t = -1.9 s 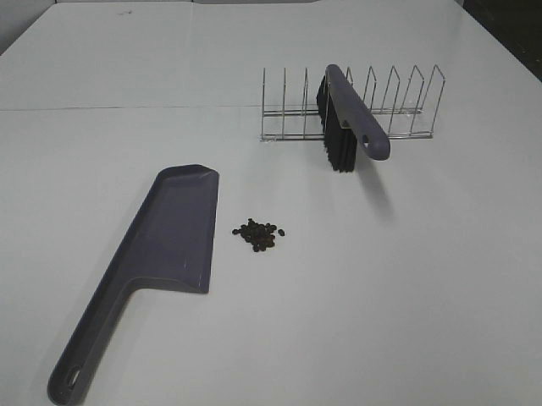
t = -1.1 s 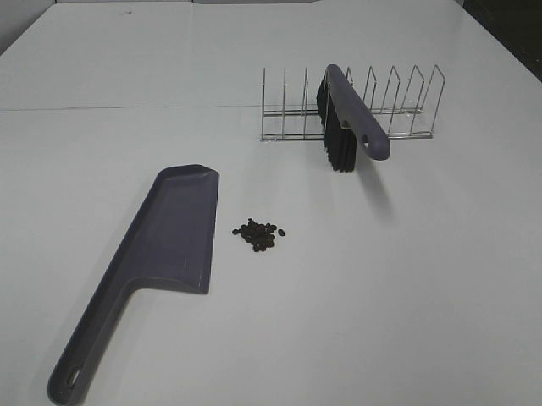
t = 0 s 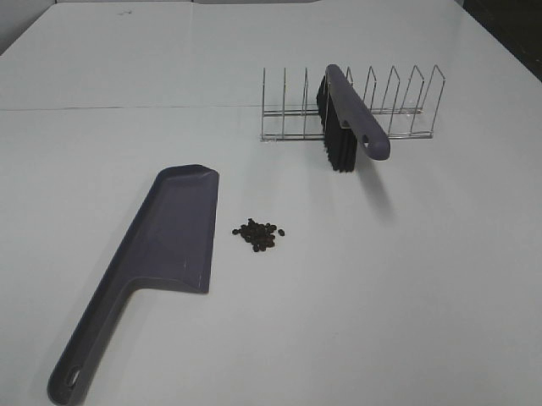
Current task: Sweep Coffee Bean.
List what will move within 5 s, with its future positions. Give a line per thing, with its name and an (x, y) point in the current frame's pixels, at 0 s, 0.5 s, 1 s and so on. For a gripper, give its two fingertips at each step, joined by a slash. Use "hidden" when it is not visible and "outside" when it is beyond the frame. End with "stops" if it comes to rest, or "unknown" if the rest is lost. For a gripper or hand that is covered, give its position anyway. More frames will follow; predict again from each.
left gripper: outside outside outside outside outside outside outside outside (41, 309)/(128, 323) (65, 313)/(138, 321) (82, 312)/(137, 318)

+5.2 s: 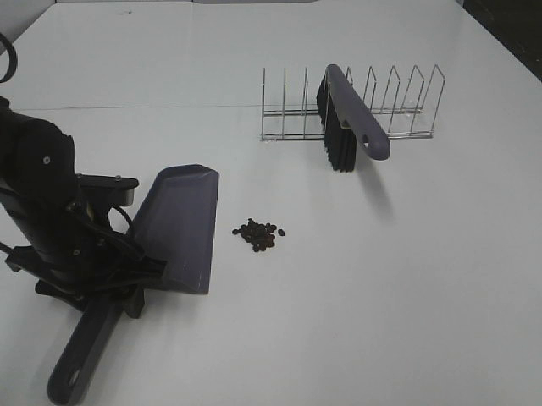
grey dustpan: (150, 261) (155, 260) (156, 254) (141, 247) (126, 240) (135, 240) (142, 244) (153, 249) stops
left gripper: (87, 311)/(135, 318) (100, 303)/(134, 310) (97, 293)/(132, 301) (81, 282)/(116, 292) (66, 272)/(100, 282) (73, 270)/(106, 283) (81, 274)/(113, 287) (91, 280)/(122, 293) stops
right gripper: outside outside outside outside outside outside outside (484, 165)/(536, 185) (410, 66)/(497, 87) (338, 85)/(410, 96) (318, 115)/(384, 121)

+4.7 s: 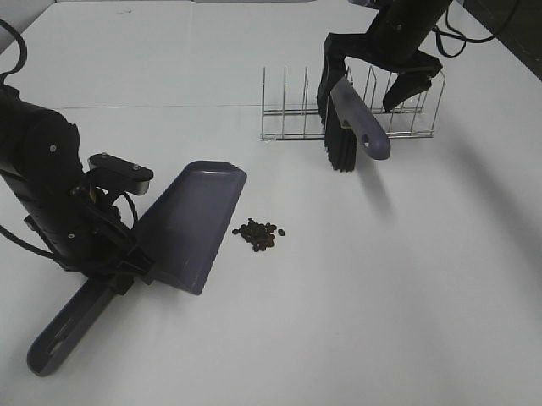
grey dustpan: (153, 249) (154, 249) (154, 250) (154, 250) (154, 250) (155, 248) (157, 247) (159, 245) (162, 242) stops
grey brush with black bristles: (348, 119) (348, 119) (351, 118) (350, 117) (378, 118) (413, 126) (448, 133) (449, 163) (376, 216) (285, 214) (210, 205)
pile of coffee beans: (258, 234) (258, 234) (258, 234) (258, 234) (258, 234) (258, 234) (258, 234) (258, 234) (247, 234) (204, 232) (167, 230)
left gripper: (91, 280)/(122, 293) (91, 281)/(123, 295) (91, 281)/(123, 295) (91, 281)/(123, 295) (91, 281)/(123, 295) (93, 279)/(124, 294) (94, 278)/(125, 292) (96, 275)/(128, 290) (100, 272)/(132, 286) stops
right gripper: (320, 102)/(386, 110) (316, 126)/(382, 131) (340, 124)/(368, 121) (343, 125)/(369, 121) (366, 128)/(393, 124) (400, 137)/(429, 130) (434, 146)/(465, 137) (432, 176)/(464, 165) (354, 225)/(385, 217) (267, 221)/(301, 219) (194, 211)/(231, 213)

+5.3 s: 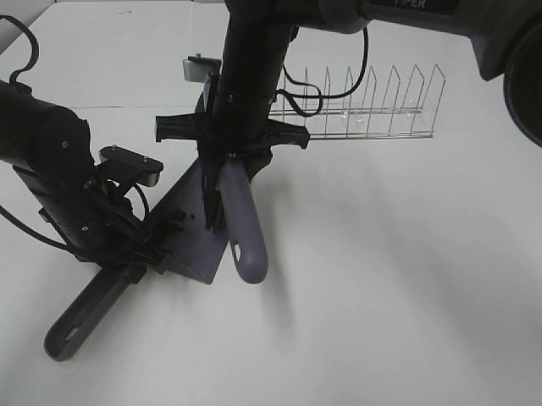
grey dustpan: (165, 239) (165, 239) (165, 239) (165, 240) (163, 242) (161, 245) (158, 249) (157, 251) (160, 249) (167, 243) (174, 235)
grey brush with black bristles: (227, 179) (333, 176) (468, 192) (453, 205) (396, 156) (388, 140) (380, 125) (372, 116) stops
pile of coffee beans: (166, 229) (166, 229) (166, 229) (166, 229) (164, 232) (162, 235) (159, 237) (158, 239) (160, 238) (166, 233) (172, 226)
left gripper: (103, 269)/(135, 283) (103, 269)/(135, 283) (103, 269)/(135, 283) (103, 269)/(135, 284) (102, 271)/(134, 286) (99, 276)/(132, 290) (97, 280)/(129, 294) (95, 283)/(128, 297) (98, 281)/(131, 295) (99, 269)/(135, 281) (85, 242)/(132, 252)
right gripper: (209, 188)/(245, 186) (319, 188)/(354, 181) (458, 211)/(493, 200) (442, 217)/(474, 205) (384, 167)/(412, 159) (378, 152)/(405, 145) (371, 137)/(398, 132) (360, 119)/(394, 119) (349, 87)/(398, 95) (370, 69)/(420, 79) (432, 103)/(470, 116)

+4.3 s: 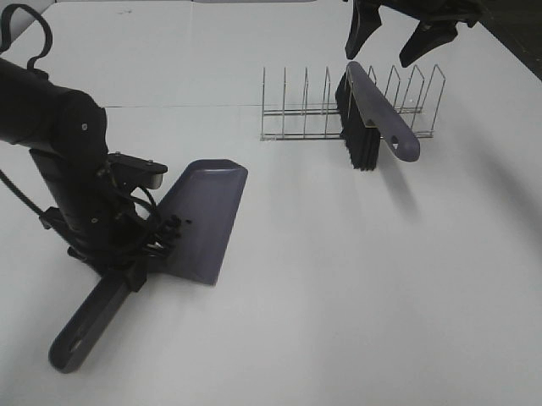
grey dustpan: (164, 245) (172, 238) (179, 230) (185, 224) stops
pile of coffee beans: (163, 235) (170, 228) (176, 221) (181, 216) stops
left gripper: (103, 278)/(136, 291) (90, 251)/(133, 262) (76, 223)/(130, 233) (65, 201)/(127, 210) outside outside outside outside outside outside outside
right gripper: (350, 58)/(404, 66) (411, 92)/(453, 104) (473, 125)/(503, 141) (522, 152)/(540, 172) outside outside outside outside outside outside outside

